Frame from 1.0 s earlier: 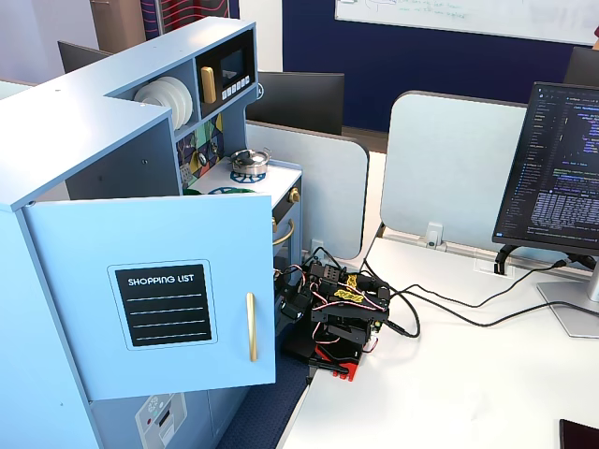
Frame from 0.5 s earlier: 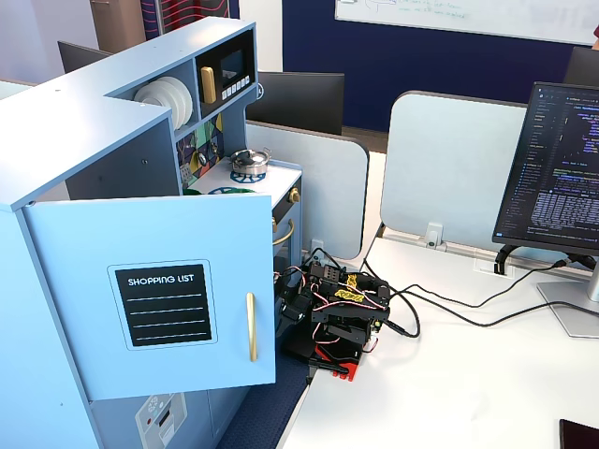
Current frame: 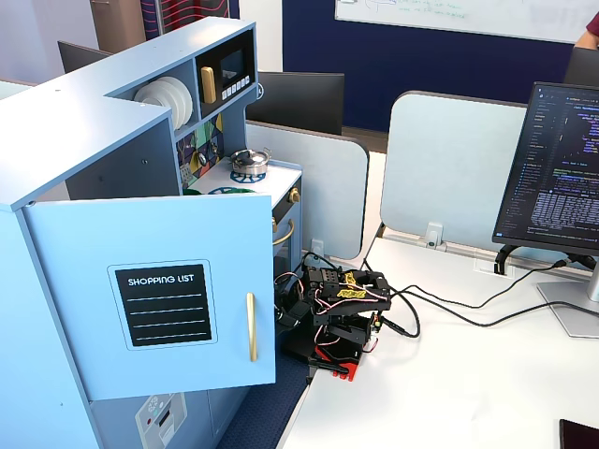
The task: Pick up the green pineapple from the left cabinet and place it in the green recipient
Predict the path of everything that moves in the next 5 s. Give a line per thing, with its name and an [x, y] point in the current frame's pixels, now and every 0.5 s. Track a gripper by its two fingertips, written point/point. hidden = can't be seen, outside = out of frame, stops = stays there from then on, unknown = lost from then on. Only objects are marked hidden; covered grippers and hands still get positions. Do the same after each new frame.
black robot gripper: [258, 336]/[263, 341] [243, 320]/[248, 326] [230, 305]/[234, 314] [217, 290]/[221, 302] [199, 279]/[204, 299] [183, 275]/[189, 299] [173, 275]/[178, 299] [163, 276]/[168, 299] [154, 278]/[158, 299] [150, 285]/[153, 299] [168, 280]/[171, 293]

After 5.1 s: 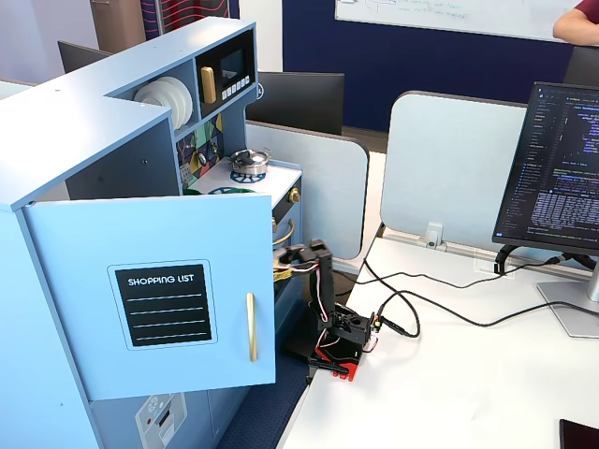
green toy pineapple: hidden hidden hidden [214, 178] [195, 177] [182, 176] hidden hidden hidden hidden hidden
black robot gripper: [172, 278]/[175, 291] [183, 245]/[185, 257] [193, 213]/[194, 223] [198, 186]/[199, 196] [182, 180]/[182, 191] [170, 175]/[170, 189] [175, 171]/[172, 190] [197, 187]/[190, 201] [224, 239]/[221, 250] [250, 291]/[251, 298] [271, 332]/[276, 337]

